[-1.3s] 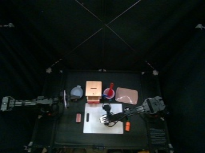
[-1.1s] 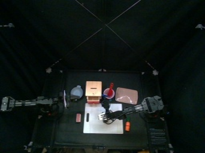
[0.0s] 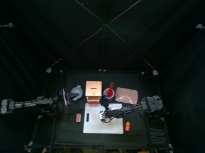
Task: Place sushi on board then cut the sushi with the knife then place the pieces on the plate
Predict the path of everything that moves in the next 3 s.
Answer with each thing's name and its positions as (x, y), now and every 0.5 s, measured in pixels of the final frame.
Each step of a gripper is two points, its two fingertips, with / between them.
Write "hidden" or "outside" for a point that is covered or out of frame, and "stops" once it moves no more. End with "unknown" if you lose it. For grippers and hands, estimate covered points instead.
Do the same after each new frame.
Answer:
left gripper: (79, 95)/(79, 94) (79, 92)/(78, 91) stops
right gripper: (100, 118)/(106, 118) (114, 106)/(117, 107) (118, 95)/(121, 98) (116, 90)/(119, 92) (111, 86)/(115, 88) stops

